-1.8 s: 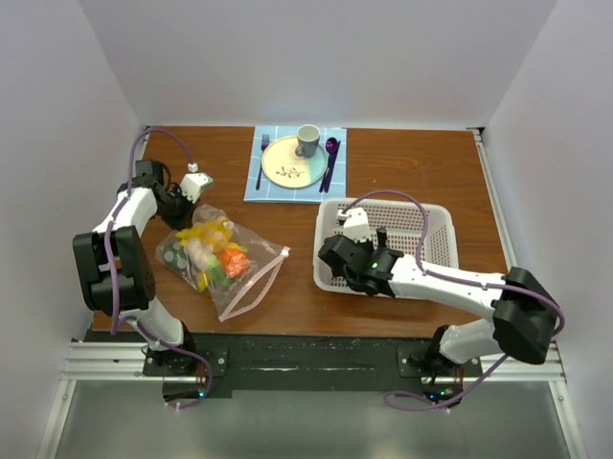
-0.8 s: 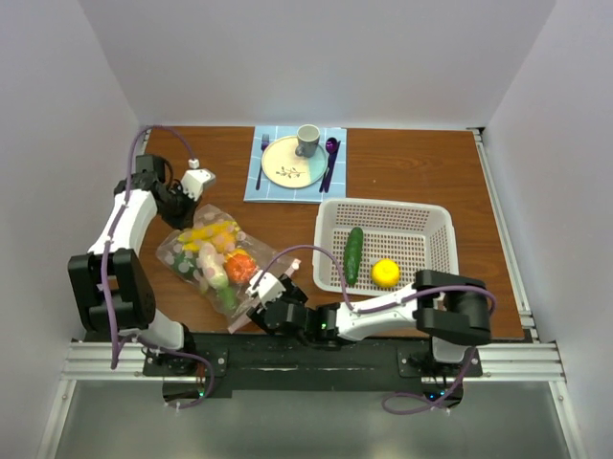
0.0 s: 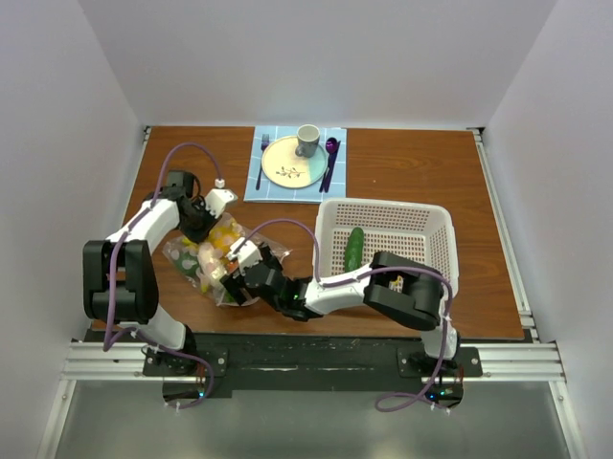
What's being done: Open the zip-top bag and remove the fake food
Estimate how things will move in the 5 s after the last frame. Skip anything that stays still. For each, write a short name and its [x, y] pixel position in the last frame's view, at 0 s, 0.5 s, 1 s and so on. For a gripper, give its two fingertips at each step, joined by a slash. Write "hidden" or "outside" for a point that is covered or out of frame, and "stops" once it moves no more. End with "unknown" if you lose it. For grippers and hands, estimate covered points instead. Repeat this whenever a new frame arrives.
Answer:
clear polka-dot zip-top bag: [224, 261] [221, 261] [215, 251] [223, 253] [231, 256] [233, 259] [230, 259] [228, 257] [227, 257] [228, 257] [238, 257]
orange toy pumpkin: [235, 265] [233, 267] [254, 270] hidden hidden [341, 272] stops
small toy orange: [226, 240] [225, 243] [204, 266] [230, 269] [256, 271] [262, 269] [262, 267] hidden hidden [289, 269] [355, 256]
single yellow banana: [215, 262] [213, 262] [218, 256] [226, 260] [235, 263] [237, 264] [234, 262] [227, 259] [227, 256] [234, 257] [247, 260]
white radish with green leaves: [213, 266] [212, 266] [220, 258] [229, 264] [238, 270] [241, 270] [239, 269] [232, 266] [225, 264] [221, 264] [226, 268]
yellow banana bunch: [212, 236] [213, 234] [201, 230] [210, 232] [220, 235] [219, 236] [217, 236] [217, 236] [217, 236] [218, 234] [230, 233]
dark green avocado: [190, 265] [188, 264] [177, 254] [190, 256] [202, 259] [201, 259] [198, 259] [196, 258] [196, 258] [198, 257] [205, 253]
robot's left gripper: [206, 240]/[206, 240] [209, 242]/[209, 242] [196, 232]/[196, 232] [197, 210]/[197, 210] [203, 208]/[203, 208] [202, 229]/[202, 229] [203, 230]/[203, 230] [204, 230]/[204, 230] [204, 231]/[204, 231] [203, 227]/[203, 227] [218, 204]/[218, 204]
robot's right gripper: [231, 283]/[255, 260] [228, 280]/[248, 261] [248, 285]/[267, 268] [305, 249]/[332, 240] [323, 255]/[357, 246] [275, 297]/[284, 288] [256, 282]/[279, 262] [242, 289]/[261, 269] [249, 279]/[260, 269] [285, 281]/[298, 270] [335, 268]/[369, 260]

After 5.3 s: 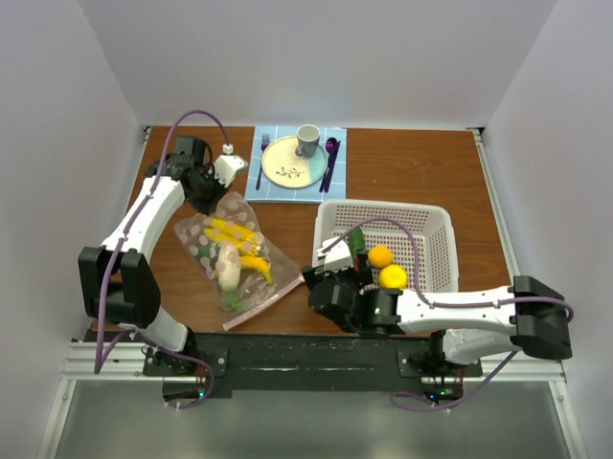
orange toy pumpkin: hidden [341, 273] [341, 273] [342, 273] [341, 273] [342, 273] [349, 272] [353, 272] hidden hidden [352, 273]
small toy orange: [380, 256] [403, 240] [404, 243] [403, 243] [403, 241] [403, 240] [408, 239] stops
single yellow banana: [251, 265] [244, 265] [240, 264] [237, 262] [239, 269] [253, 269] [269, 259] [287, 238] [338, 240] [360, 243] [357, 246]
white radish with green leaves: [229, 272] [231, 273] [230, 272] [232, 269] [236, 270] [237, 261] [251, 265] [261, 261] [266, 264] stops
yellow banana bunch: [233, 236] [226, 241] [224, 241] [226, 238] [222, 238] [213, 240] [218, 242] [210, 242] [216, 243] stops
dark green avocado: [209, 256] [204, 261] [203, 262] [203, 262] [202, 261] [204, 265] [211, 269] stops
green cucumber: [360, 254] [360, 254] [360, 254] [360, 254] [360, 254] [361, 254] [365, 254] [369, 252] hidden hidden [385, 253]
robot's left gripper: [214, 210]/[214, 210] [207, 234]/[207, 234] [206, 233]/[206, 233] [209, 234]/[209, 234] [208, 235]/[208, 235] [198, 233]/[198, 233] [198, 234]/[198, 234] [188, 238]/[188, 238] [190, 233]/[190, 233] stops
robot's right gripper: [316, 270]/[351, 258] [280, 301]/[293, 289] [259, 284]/[279, 269] [252, 280]/[270, 266] [263, 274]/[268, 270] [280, 278]/[285, 275] [307, 275]/[312, 273] [315, 254]/[321, 252] [377, 244]/[383, 244] [341, 245]/[377, 242] [290, 267]/[314, 254]

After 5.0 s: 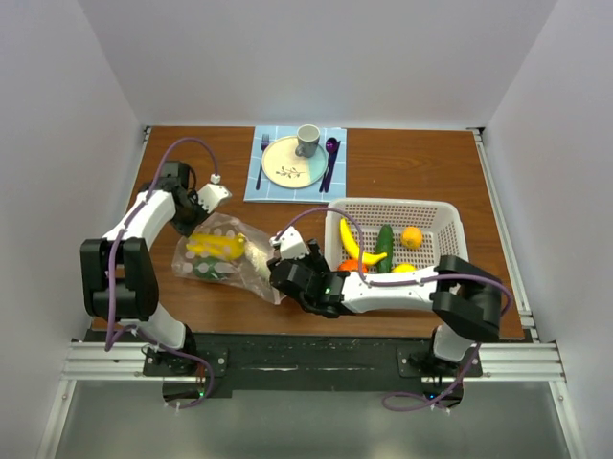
clear polka-dot zip-top bag: [233, 256] [231, 262] [227, 269] [229, 269] [228, 268] [228, 265] [231, 267] [234, 263] [221, 253] [223, 249] [240, 256]
white radish with green leaves: [264, 267] [256, 268] [246, 272] [251, 273] [252, 271] [250, 268] [255, 277] [262, 276] [272, 275] [337, 236] [374, 239]
yellow banana bunch: [216, 246] [214, 247] [210, 251] [211, 250] [212, 250] [213, 250] [220, 250] [225, 258] [219, 244] [220, 239] [244, 247]
dark green avocado: [210, 268] [205, 268] [200, 273] [200, 273] [200, 273] [201, 273] [210, 272] [213, 276] [200, 264] [201, 258] [218, 257]
robot's left gripper: [190, 233]/[190, 233] [192, 235]/[192, 235] [195, 242]/[195, 242] [193, 242]/[193, 242] [192, 242]/[192, 242] [192, 243]/[192, 243] [204, 241]/[204, 241] [195, 237]/[195, 237] [174, 231]/[174, 231] [177, 224]/[177, 224] [205, 221]/[205, 221]
robot's right gripper: [287, 268]/[311, 256] [262, 287]/[289, 268] [249, 286]/[269, 274] [272, 272]/[291, 262] [258, 290]/[274, 277] [251, 291]/[273, 275] [251, 288]/[267, 276] [258, 288]/[273, 278] [270, 293]/[286, 283] [318, 251]/[337, 246] [348, 258]/[383, 256]

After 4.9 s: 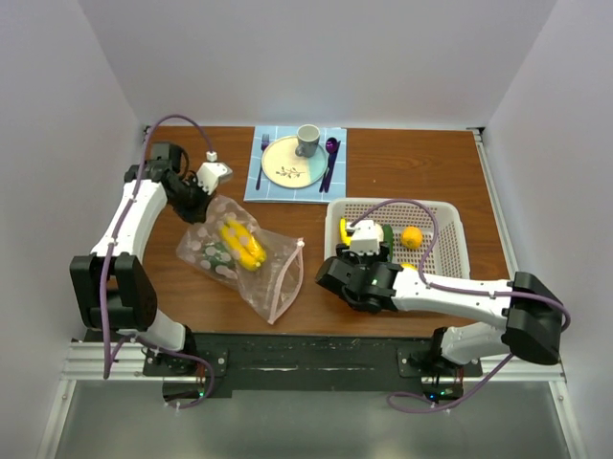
clear polka-dot zip-top bag: [240, 256] [239, 256] [238, 262] [236, 269] [232, 275] [230, 277] [232, 280] [229, 281] [226, 283] [223, 281] [226, 273]
yellow banana bunch: [242, 245] [248, 252] [247, 257] [246, 263] [244, 268] [244, 269] [242, 271] [239, 274] [237, 280] [239, 283] [254, 288]
dark green avocado: [217, 255] [221, 260] [220, 261] [217, 265] [213, 270] [212, 271] [210, 271] [209, 273] [207, 276] [205, 275] [204, 270]
robot's left gripper: [204, 220]/[204, 220] [199, 224]/[199, 224] [199, 229]/[199, 229] [207, 239]/[211, 243] [191, 218]/[213, 240] [203, 234]/[223, 254] [206, 236]/[226, 254] [208, 238]/[228, 257] [217, 248]/[236, 267] [211, 245]/[231, 263] [199, 240]/[201, 241]
robot's right gripper: [353, 260]/[379, 259] [314, 269]/[348, 257] [281, 293]/[303, 276] [257, 286]/[282, 267] [258, 301]/[280, 281] [273, 294]/[273, 294] [259, 315]/[268, 304] [228, 309]/[247, 284] [214, 310]/[229, 288] [219, 304]/[223, 298] [239, 305]/[242, 300]

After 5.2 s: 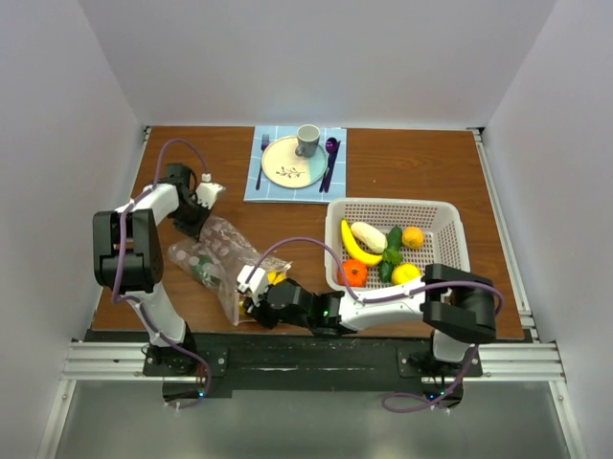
clear polka-dot zip-top bag: [228, 268] [226, 258] [229, 253] [237, 241] [233, 246] [233, 264] [230, 261] [225, 258] [236, 253] stops
yellow banana bunch: [262, 291] [289, 269] [338, 232] [393, 263] [402, 274] [400, 275] [400, 275] [400, 275] hidden [400, 275] [400, 275]
dark green avocado: [203, 268] [201, 262] [207, 257] [239, 257] [265, 293] hidden hidden hidden hidden hidden hidden
yellow lemon: [406, 276] [406, 276] [406, 276] hidden [434, 274] [434, 274] [434, 274] [434, 274] hidden hidden hidden
robot's left gripper: [197, 238]/[197, 238] [185, 235]/[185, 235] [190, 208]/[190, 208] [207, 194]/[207, 194] [198, 204]/[198, 204] [197, 222]/[197, 222] [197, 224]/[197, 224] [193, 224]/[193, 224] [189, 199]/[216, 213] [205, 179]/[230, 195] [211, 176]/[235, 192]
robot's right gripper: [246, 311]/[249, 306] [257, 297]/[260, 292] [327, 230]/[334, 228] [341, 240]/[377, 238] [311, 248]/[345, 239] [270, 321]/[290, 292] [271, 325]/[290, 297] [270, 306]/[289, 282] [336, 230]/[366, 224] [354, 233]/[390, 229] [361, 220]/[399, 217]

